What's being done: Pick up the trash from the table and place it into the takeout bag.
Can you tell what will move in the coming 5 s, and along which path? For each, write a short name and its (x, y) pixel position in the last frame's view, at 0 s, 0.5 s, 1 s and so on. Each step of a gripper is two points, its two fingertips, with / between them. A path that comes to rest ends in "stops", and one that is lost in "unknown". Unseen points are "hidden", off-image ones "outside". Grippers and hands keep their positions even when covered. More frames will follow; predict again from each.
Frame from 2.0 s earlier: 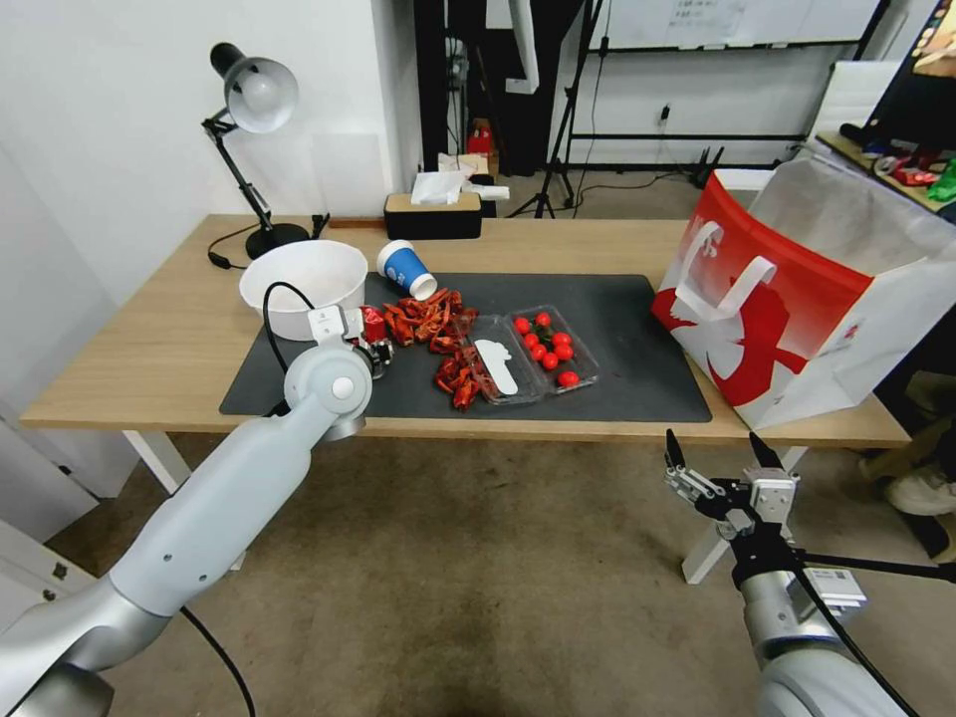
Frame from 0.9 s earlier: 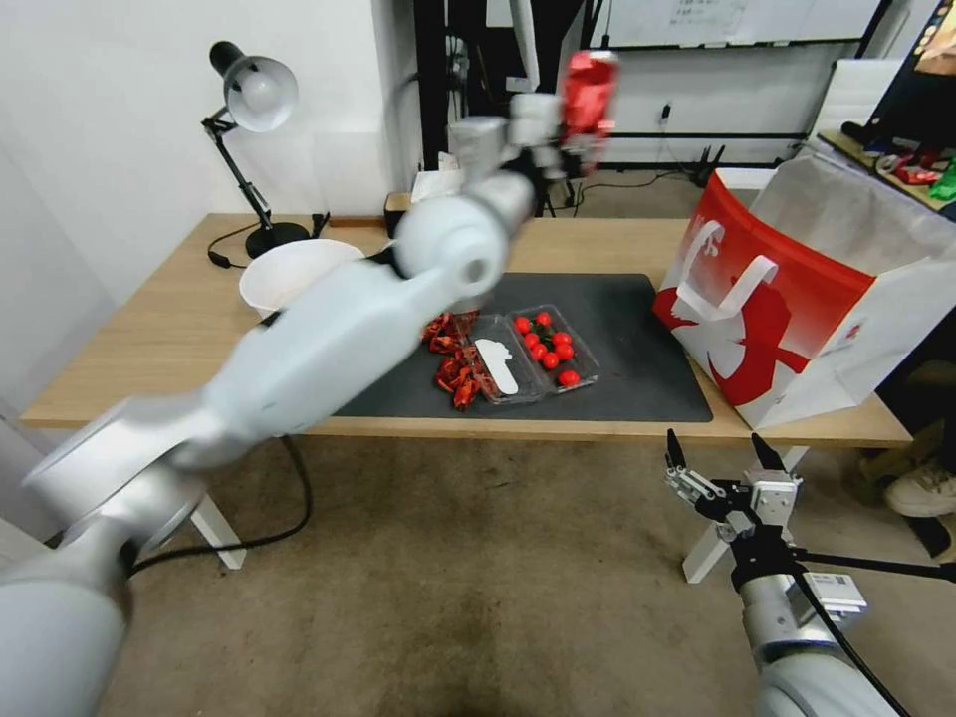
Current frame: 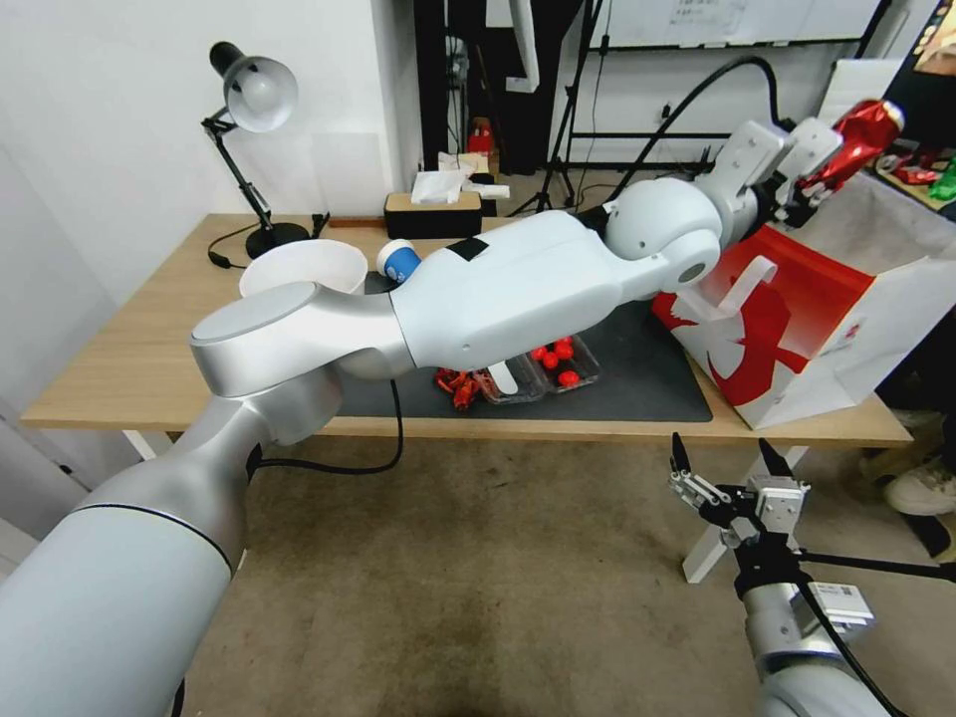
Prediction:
crushed red soda can: (853, 143) (868, 170) (854, 181) hidden hidden hidden hidden hidden hidden hidden hidden
robot's left gripper: (816, 167)/(837, 180) (828, 185)/(846, 201) (813, 194)/(828, 211) (802, 178)/(839, 227) (775, 127)/(844, 185) (535, 167)/(594, 216) (336, 266)/(401, 291) (243, 373)/(318, 375) (243, 436)/(317, 431) (252, 441)/(325, 437) (254, 422)/(327, 418)
robot's right gripper: (762, 439)/(678, 433) (762, 443)/(678, 438) (762, 441)/(677, 436) (758, 442)/(674, 437) (757, 440)/(673, 435) (749, 431)/(666, 428) stops

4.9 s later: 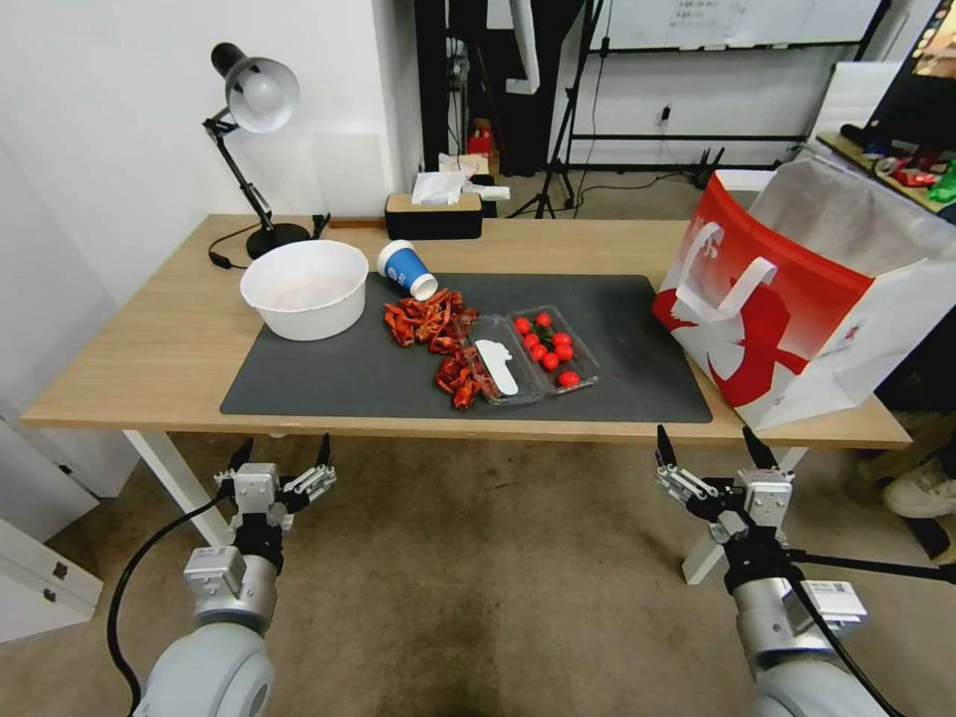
blue and white paper cup: (406, 269) (406, 269) (406, 269) (406, 269) (406, 269) (406, 269) hidden hidden hidden hidden (907, 93)
robot's left gripper: (254, 438)/(327, 434) (285, 292)/(353, 289) (375, 220)/(432, 211) (397, 236)/(450, 227) (389, 249)/(440, 241) (392, 265)/(441, 254) (391, 274)/(439, 261) (402, 280)/(429, 272) (422, 248)/(445, 242) (653, 87)/(689, 84) (868, 96)/(911, 116)
robot's right gripper: (746, 428)/(662, 425) (750, 433)/(666, 431) (755, 437)/(671, 433) (759, 440)/(674, 436) (758, 441)/(674, 437) (757, 444)/(673, 440) (754, 446)/(670, 443) (755, 448)/(670, 444) (753, 448)/(669, 445) (756, 449)/(671, 445) (760, 455)/(675, 449)

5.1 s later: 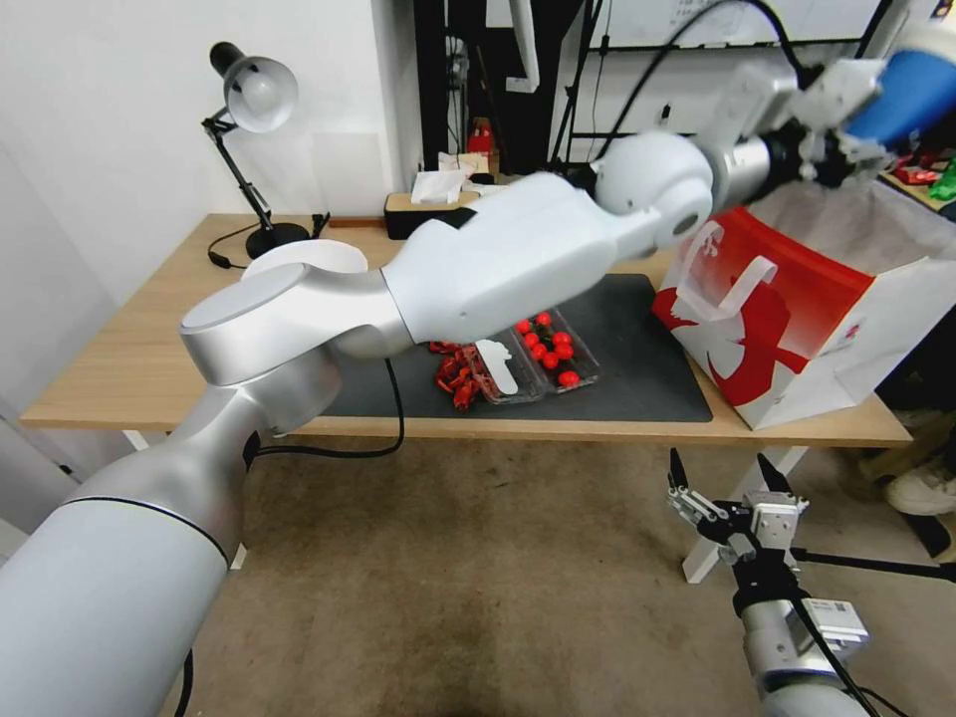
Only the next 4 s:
blue and white paper cup: (907, 93) (893, 175) hidden hidden hidden hidden hidden hidden hidden
robot's left gripper: (877, 126)/(916, 149) (839, 200)/(867, 228) (795, 166)/(861, 218) (653, 135)/(731, 165) (438, 216)/(505, 238) (341, 315)/(410, 330) (303, 408)/(374, 416) (289, 432)/(361, 434) unknown
robot's right gripper: (760, 454)/(676, 448) (763, 457)/(678, 452) (757, 459)/(673, 454) (756, 455)/(671, 450) (751, 445)/(667, 442) (750, 435)/(665, 432) (736, 428)/(655, 427) (724, 432)/(647, 432) unknown

